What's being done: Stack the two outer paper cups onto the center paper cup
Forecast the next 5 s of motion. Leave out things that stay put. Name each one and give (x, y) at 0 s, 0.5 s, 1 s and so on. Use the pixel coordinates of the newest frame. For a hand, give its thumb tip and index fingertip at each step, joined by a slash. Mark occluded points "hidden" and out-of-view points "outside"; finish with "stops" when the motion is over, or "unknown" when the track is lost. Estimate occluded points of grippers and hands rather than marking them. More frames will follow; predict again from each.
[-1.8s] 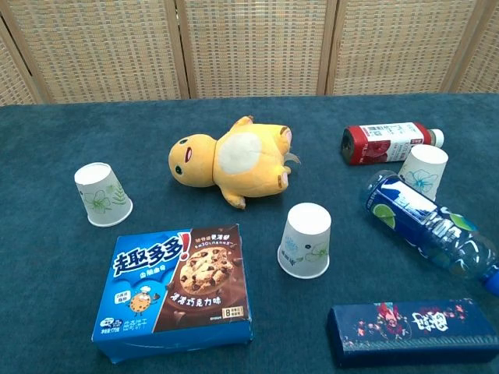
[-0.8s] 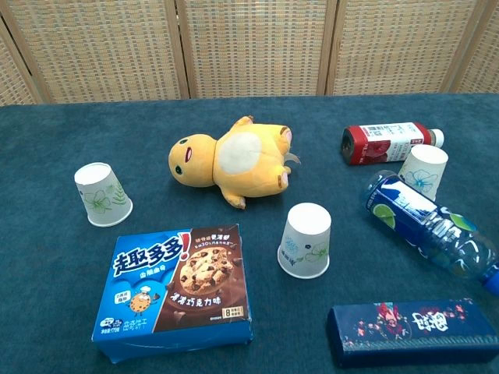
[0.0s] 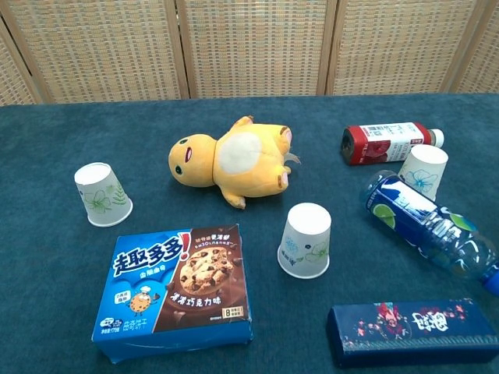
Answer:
paper cup with green leaf print: (103, 195) (103, 195) (103, 195) (103, 195) (102, 195) (101, 193) (110, 169) (159, 116) (255, 149) (300, 184) (304, 204)
left robot hand: outside (0, 160)/(2, 115) (24, 167)/(51, 123) (56, 181)/(89, 139) (78, 190)/(103, 156) (88, 192)/(107, 164) (95, 168)/(113, 137) (135, 113)/(157, 74) (236, 146)/(259, 105) (287, 184)/(310, 143) (293, 201)/(319, 162)

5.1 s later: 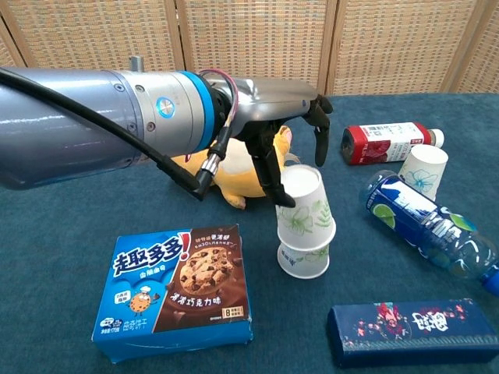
paper cup with green leaf print: (304, 207) (306, 234) stops
paper cup with blue flower print: (421, 175) (421, 175) (421, 175) (421, 175) (421, 175) (421, 175) (421, 175) (422, 176) (412, 153) (363, 125) (335, 162)
left robot hand: (293, 204)/(320, 165) (238, 171)/(274, 110) (97, 146)/(130, 75) outside (435, 175)/(395, 113) (423, 174)/(396, 131) (436, 172)/(414, 138) (434, 178)/(417, 147) (427, 156)/(412, 123) (385, 129)/(365, 87) (359, 168)/(334, 122)

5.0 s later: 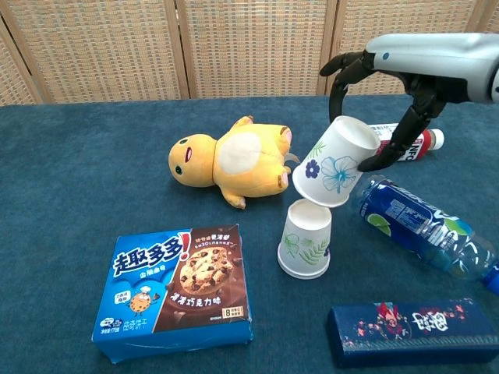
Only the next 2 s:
paper cup with blue flower print: (335, 162) (328, 177) (319, 193) (306, 231) (306, 235)
left robot hand: (359, 168)/(334, 122) (352, 183)/(326, 138) (343, 200)/(317, 155) (340, 206)/(299, 150) (388, 196)/(338, 103)

